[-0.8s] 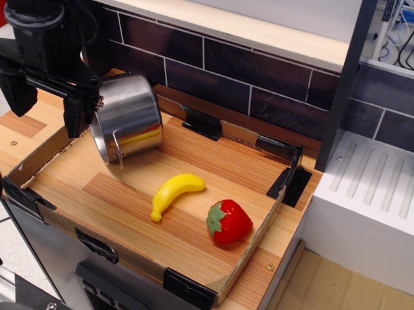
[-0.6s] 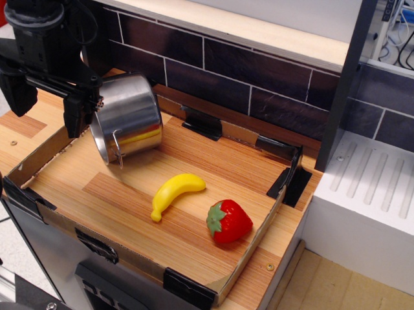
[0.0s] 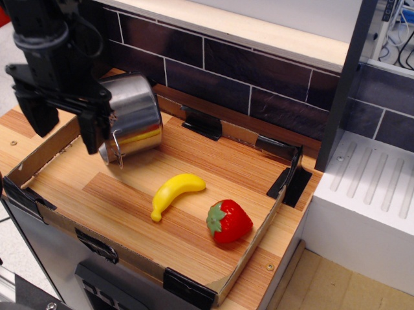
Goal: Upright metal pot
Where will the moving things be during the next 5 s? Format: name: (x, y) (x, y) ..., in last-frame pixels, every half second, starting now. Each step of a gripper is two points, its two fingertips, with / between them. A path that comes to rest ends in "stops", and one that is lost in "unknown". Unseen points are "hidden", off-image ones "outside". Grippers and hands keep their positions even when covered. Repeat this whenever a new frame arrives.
metal pot: (123, 118) (123, 118) (126, 118) (134, 115) (141, 113) (142, 107) (115, 87) (94, 92) (88, 115) (97, 127) (107, 123)
black robot gripper: (44, 134)/(93, 152) (76, 139)/(119, 156) (91, 138)/(131, 156) (93, 142)/(122, 154) (96, 145)/(113, 152) (93, 144)/(101, 147) (69, 126)/(81, 130) (45, 131)/(58, 137) (33, 152)/(46, 158) (33, 150)/(53, 162) (37, 130)/(80, 153)

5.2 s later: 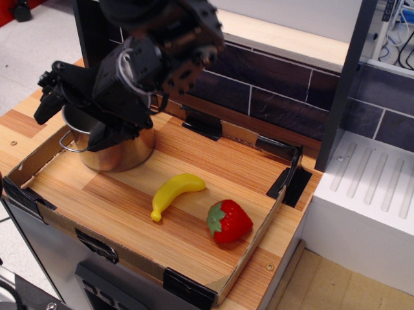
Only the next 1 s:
black robot gripper: (38, 121)/(92, 149) (27, 99)/(86, 121) (21, 21)/(90, 36)

